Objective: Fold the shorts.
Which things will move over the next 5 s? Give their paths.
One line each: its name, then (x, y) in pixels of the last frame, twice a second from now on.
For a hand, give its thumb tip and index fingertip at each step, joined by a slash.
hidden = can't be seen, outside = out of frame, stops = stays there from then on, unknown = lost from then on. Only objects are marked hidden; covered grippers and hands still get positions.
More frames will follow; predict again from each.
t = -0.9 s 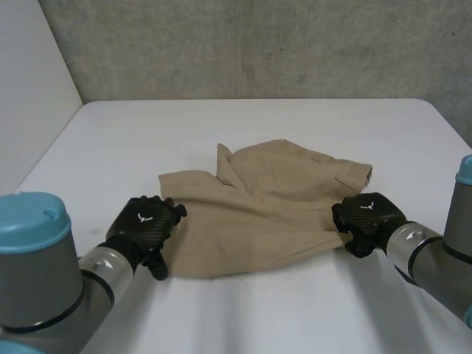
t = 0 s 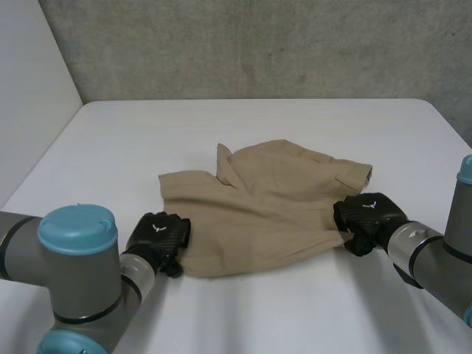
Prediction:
khaki shorts: (261, 209) (254, 151) (247, 92) (254, 55) (262, 18) (257, 123) (253, 207) (252, 240) (252, 240) (250, 240) (246, 239)
left robot hand: (178, 273)/(185, 243) (113, 152)/(127, 126) (48, 31)/(69, 9) outside outside outside (142, 259)/(166, 215) (153, 253)/(188, 198) (204, 201)/(226, 174) (206, 179)/(225, 153) (195, 163)/(215, 133)
right robot hand: (347, 246)/(341, 228) (388, 145)/(382, 121) (428, 44)/(424, 15) outside outside outside (342, 249)/(326, 231) (356, 282)/(338, 267) (355, 279)/(336, 263) stops

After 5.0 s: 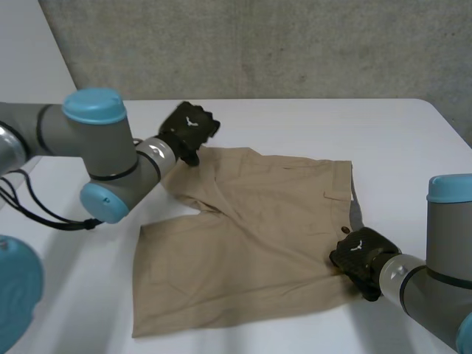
khaki shorts: (246, 239) (246, 239) (245, 238) (245, 229) (246, 224) (254, 204) (264, 180) (266, 176) (269, 176) (269, 180) (270, 186)
left robot hand: (195, 163)/(215, 133) (184, 192)/(206, 173) (162, 204)/(184, 173) (140, 250)/(159, 207) (150, 299)/(164, 263) (173, 242)/(186, 200) (196, 159)/(211, 107) (174, 182)/(187, 119) (163, 216)/(177, 150) (181, 221)/(195, 160) (205, 220)/(217, 164)
right robot hand: (354, 279)/(336, 263) (355, 281)/(336, 265) (354, 277)/(335, 261) (348, 252)/(335, 234) (346, 242)/(334, 224) (344, 196)/(331, 162) (341, 140)/(326, 86) (346, 198)/(333, 148) (359, 204)/(355, 180) (345, 204)/(342, 179) (324, 207)/(320, 173)

